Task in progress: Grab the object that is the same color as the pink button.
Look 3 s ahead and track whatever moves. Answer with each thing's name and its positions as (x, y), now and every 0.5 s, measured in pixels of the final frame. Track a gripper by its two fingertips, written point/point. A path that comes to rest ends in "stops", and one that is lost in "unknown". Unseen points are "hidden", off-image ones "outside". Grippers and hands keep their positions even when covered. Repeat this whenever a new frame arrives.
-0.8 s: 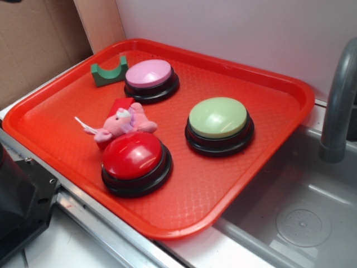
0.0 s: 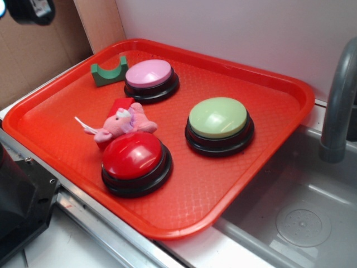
robot's right gripper: (4, 17)/(41, 21) (39, 60)/(85, 60) (73, 93)/(119, 89) (100, 117)/(144, 115) (110, 132)/(151, 129) (117, 134)/(144, 131) (111, 129)/(138, 126)

